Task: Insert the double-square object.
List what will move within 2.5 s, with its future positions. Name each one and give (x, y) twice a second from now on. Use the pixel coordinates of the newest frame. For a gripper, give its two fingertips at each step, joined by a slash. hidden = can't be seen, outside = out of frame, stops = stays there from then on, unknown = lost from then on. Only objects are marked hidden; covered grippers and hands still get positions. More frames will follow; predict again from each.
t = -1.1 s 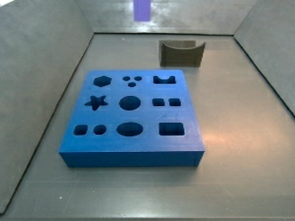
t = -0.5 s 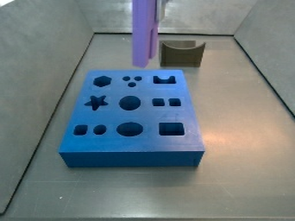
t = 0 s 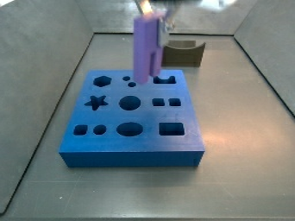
purple double-square peg: (148, 48) (164, 68) (168, 72) (170, 73) (173, 80) (172, 88)
gripper: (165, 44)/(147, 37) (181, 67)/(166, 58) (182, 73)/(172, 62) (180, 76)/(176, 63) (182, 84)/(180, 71) (181, 95)/(179, 83)

